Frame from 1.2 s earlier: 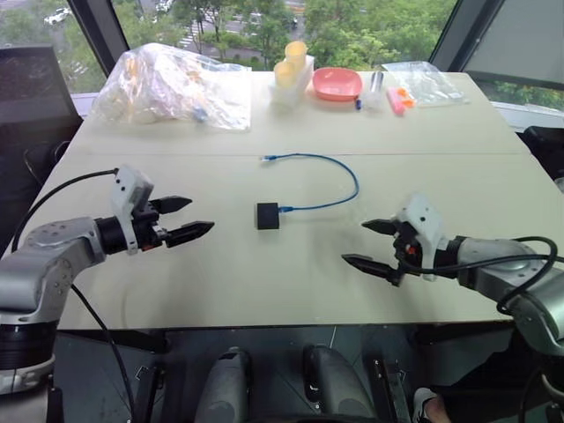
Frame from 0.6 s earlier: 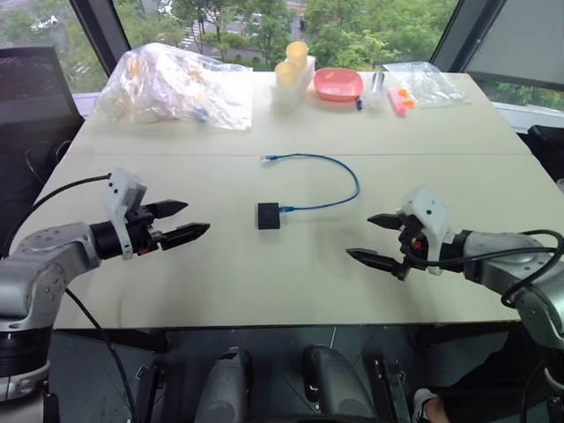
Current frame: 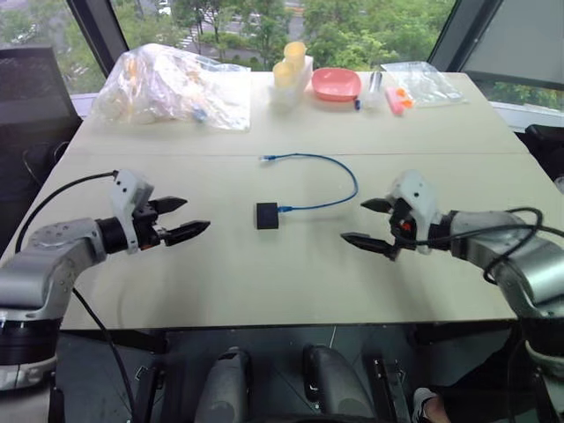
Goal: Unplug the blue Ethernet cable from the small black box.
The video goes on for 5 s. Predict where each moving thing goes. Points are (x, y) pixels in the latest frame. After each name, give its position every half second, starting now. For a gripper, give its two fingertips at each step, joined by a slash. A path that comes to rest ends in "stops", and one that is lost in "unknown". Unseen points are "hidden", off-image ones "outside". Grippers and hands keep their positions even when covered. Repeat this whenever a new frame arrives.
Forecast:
small black box: (268, 216) (261, 217) (257, 216) (266, 172) (274, 132) (275, 115) (273, 111) (261, 117) (245, 127) (242, 132) (245, 128)
blue Ethernet cable: (317, 181) (311, 181) (307, 181) (316, 162) (325, 145) (328, 138) (328, 136) (325, 141) (320, 149) stops
left gripper: (188, 201)/(211, 223) (192, 214)/(203, 244) (186, 221)/(201, 249) (198, 172)/(217, 196) (225, 130)/(242, 147) (267, 116)/(273, 125) (274, 116)/(277, 121) (263, 125)/(265, 129) (247, 136)/(250, 140) (245, 141)/(247, 145) (248, 137)/(250, 142)
right gripper: (360, 204)/(340, 235) (291, 184)/(280, 213) (278, 202)/(275, 213) (289, 157)/(289, 165) (300, 115)/(301, 124) (303, 101)/(303, 110) (303, 96)/(301, 109) (298, 117)/(287, 128) (291, 142)/(269, 147) (282, 131)/(262, 131) (271, 136)/(250, 141)

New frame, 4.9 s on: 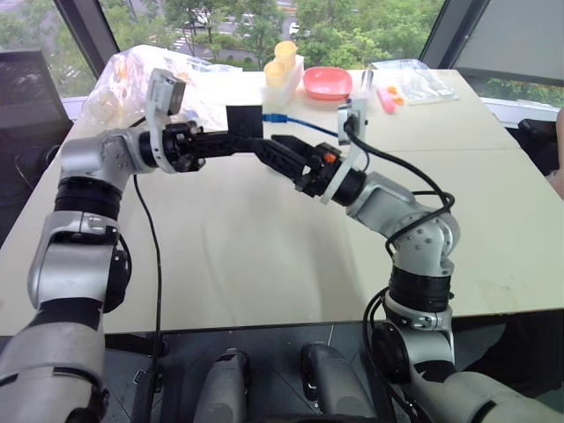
small black box: (245, 129) (245, 129) (245, 130) (243, 128) (241, 127) (241, 129) (241, 130) (240, 128) (235, 123) (269, 159) (264, 180)
blue Ethernet cable: (322, 149) (322, 150) (323, 151) (324, 153) (322, 153) (322, 153) (322, 153) (333, 157) (368, 171) (367, 200) (371, 210)
left gripper: (248, 137)/(250, 142) (248, 138)/(251, 143) (248, 139)/(250, 143) (245, 137)/(248, 141) (244, 136)/(247, 140) (244, 137)/(247, 142) (244, 139)/(247, 144) (243, 136)/(246, 141) (238, 129)/(241, 134) (272, 161)/(277, 168) (269, 172)/(279, 182)
right gripper: (271, 137)/(250, 142) (273, 128)/(257, 130) (273, 120)/(263, 118) (271, 118)/(262, 116) (270, 117)/(264, 117) (265, 116)/(259, 118) (264, 115)/(259, 115) (278, 117)/(274, 119) (329, 135)/(325, 137) (339, 189)/(331, 193) (358, 180)/(338, 187)

